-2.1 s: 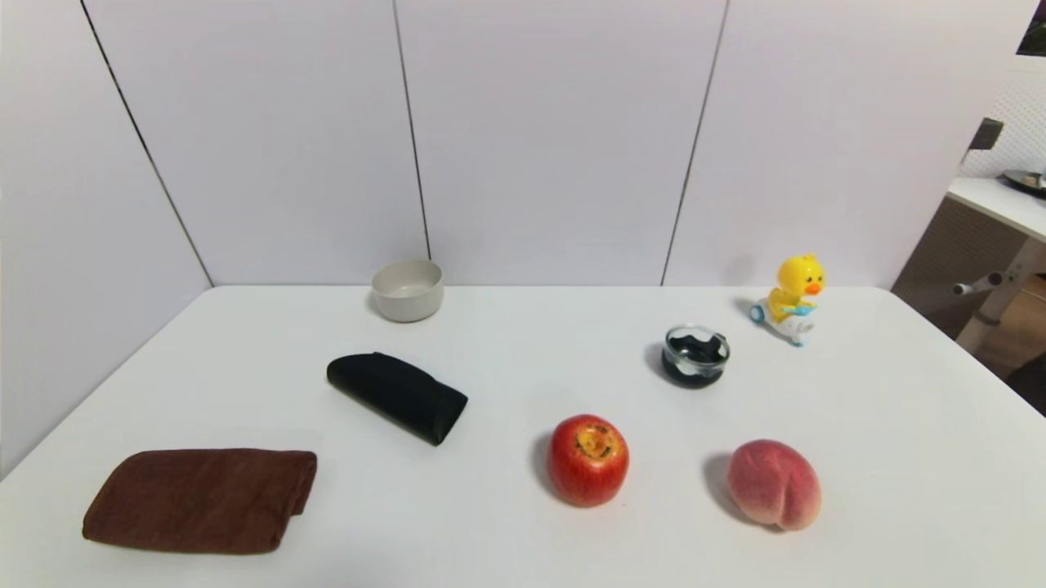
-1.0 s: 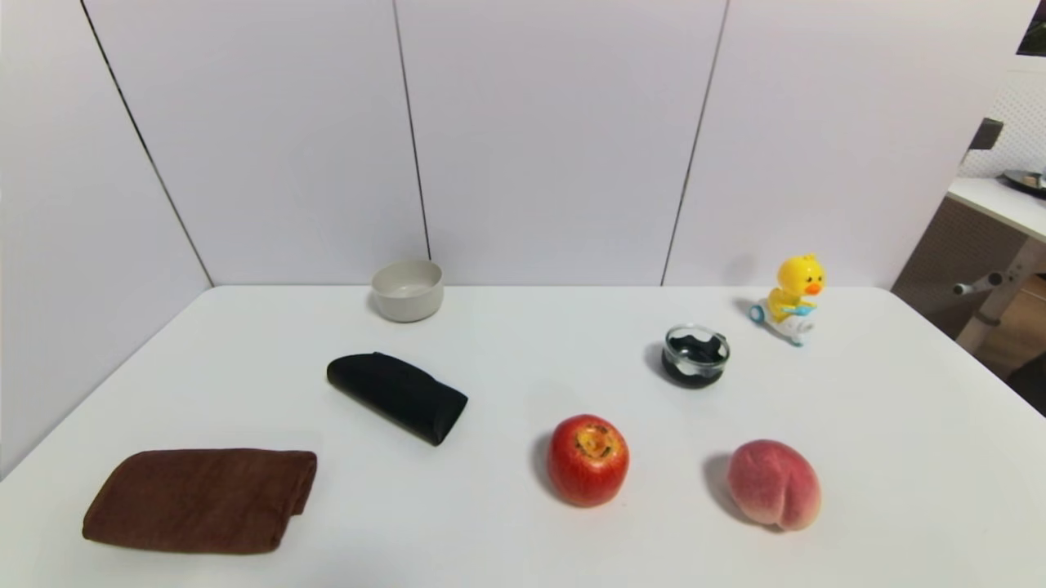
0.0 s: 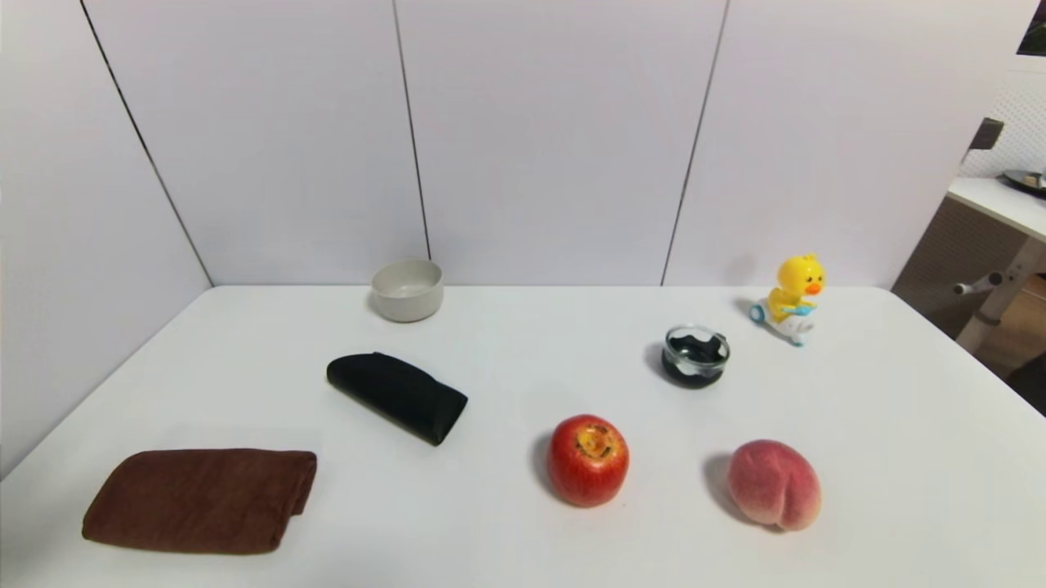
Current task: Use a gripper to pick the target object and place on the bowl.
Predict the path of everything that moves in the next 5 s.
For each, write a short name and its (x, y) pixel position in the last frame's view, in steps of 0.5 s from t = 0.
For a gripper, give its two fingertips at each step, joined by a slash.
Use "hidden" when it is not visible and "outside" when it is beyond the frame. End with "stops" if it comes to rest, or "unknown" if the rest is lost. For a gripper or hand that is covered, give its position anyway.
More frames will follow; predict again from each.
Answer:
brown folded towel: (201, 500) (201, 500) (201, 500) (201, 500) (200, 501) (199, 501) (200, 501) (205, 490) (265, 396) (325, 302) (382, 220)
robot's left gripper: outside (43, 190)/(146, 243) (193, 341)/(183, 449) (220, 406)/(176, 509) (236, 427)/(198, 522) (240, 448)/(200, 542) (239, 464)/(209, 532) (227, 482)/(220, 499) (244, 417)/(238, 434) (320, 292)/(319, 306) (397, 200)/(403, 210)

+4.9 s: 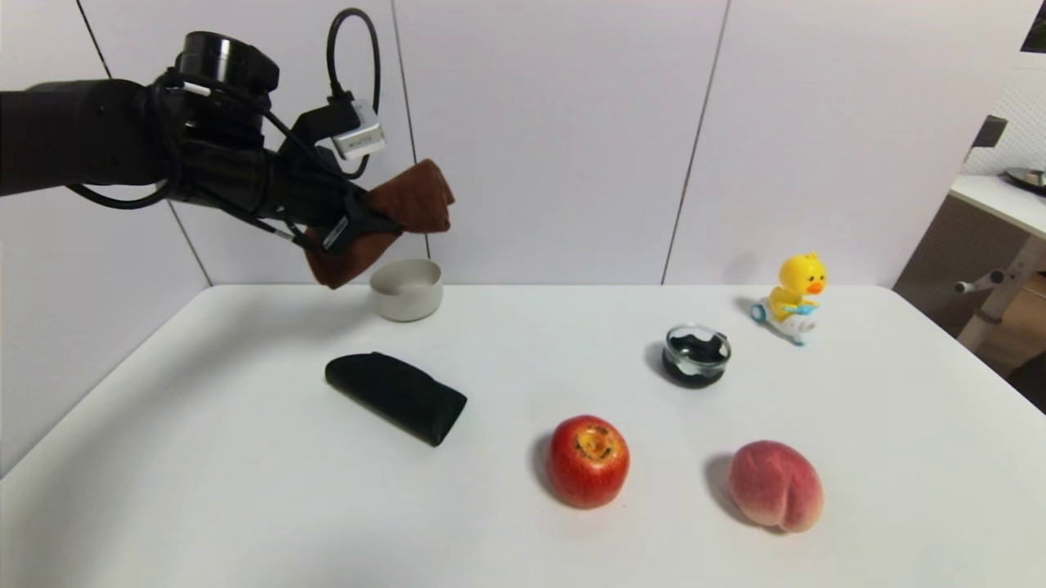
brown folded towel: (378, 220) (408, 216) (420, 219) (421, 228) (423, 236) (427, 244) (428, 248) (432, 255) (440, 258) stops
robot's left gripper: (390, 210)/(395, 220) (424, 193)/(431, 199) (424, 224)/(430, 230) (418, 219)/(436, 238) (414, 204)/(443, 233) (412, 200)/(444, 232) (402, 194)/(436, 227) (384, 177)/(422, 211) (348, 125)/(397, 161) (139, 0)/(242, 41) outside/(91, 331)

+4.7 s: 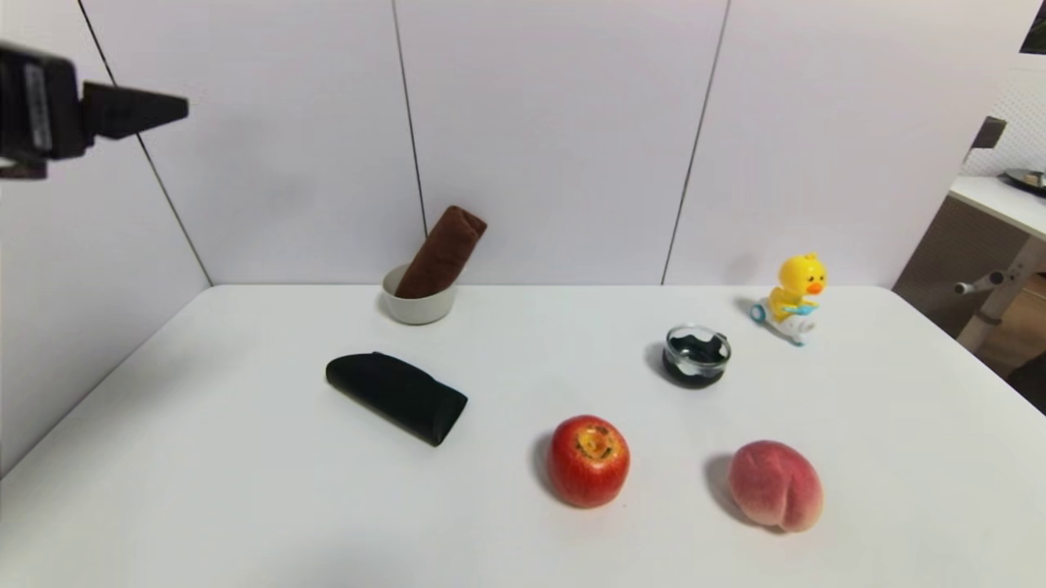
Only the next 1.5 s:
robot's left gripper: (37, 89)/(158, 123) outside/(47, 500) outside outside

